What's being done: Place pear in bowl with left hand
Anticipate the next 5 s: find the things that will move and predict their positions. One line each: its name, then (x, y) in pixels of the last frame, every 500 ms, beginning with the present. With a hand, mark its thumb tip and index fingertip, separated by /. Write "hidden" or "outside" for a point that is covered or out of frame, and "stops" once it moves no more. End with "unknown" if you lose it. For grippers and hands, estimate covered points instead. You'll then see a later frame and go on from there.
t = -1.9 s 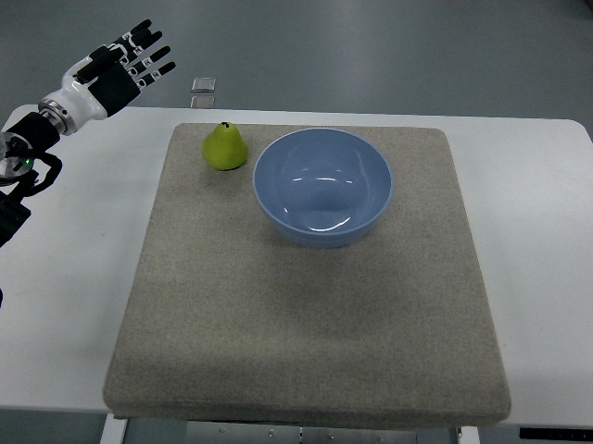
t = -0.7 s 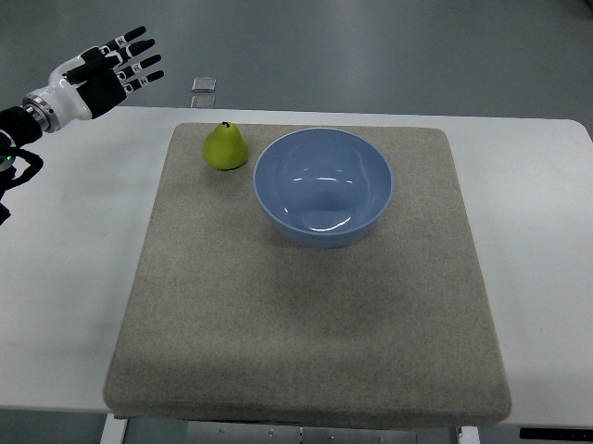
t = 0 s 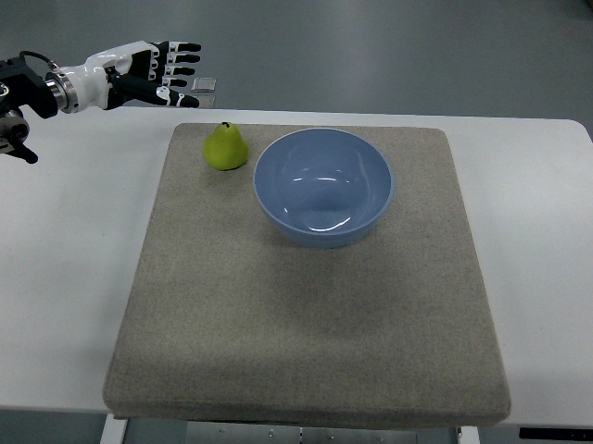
green pear: (225, 147) (225, 147) (225, 147) (225, 147) (225, 147) (225, 147) (226, 149) (221, 135) (212, 95) (223, 84) (254, 118)
black and white robot hand: (198, 104)/(200, 47) (194, 148)/(213, 90) (200, 174)/(228, 117) (213, 176)/(241, 119) (220, 180)/(247, 124) (218, 180)/(244, 122) (222, 176)/(242, 136) (220, 163)/(238, 123) (209, 125)/(231, 81) (216, 117)/(242, 60) (241, 150)/(284, 107)

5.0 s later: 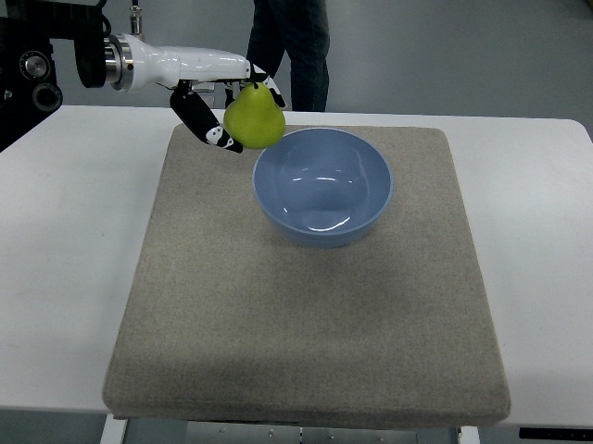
green pear: (254, 117) (290, 159) (303, 174) (317, 189) (327, 200) stops
black and white robot hand: (241, 150)/(284, 106) (275, 190)/(319, 148) (284, 195)/(331, 143) (292, 200)/(343, 139) (288, 189)/(336, 125) (234, 114)/(254, 73) (179, 38)/(172, 21) (146, 6)/(130, 0) (136, 12)/(119, 0) (136, 28)/(116, 4) (141, 42)/(123, 17)

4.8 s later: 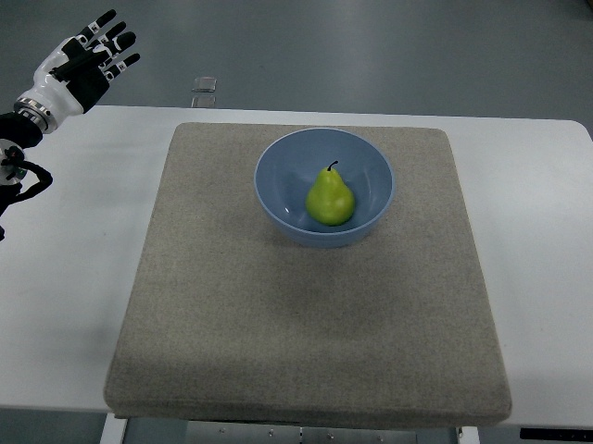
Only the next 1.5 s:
black and white robot hand: (134, 36)/(115, 11) (152, 51)/(136, 26) (169, 65)/(158, 41) (180, 74)/(170, 50)

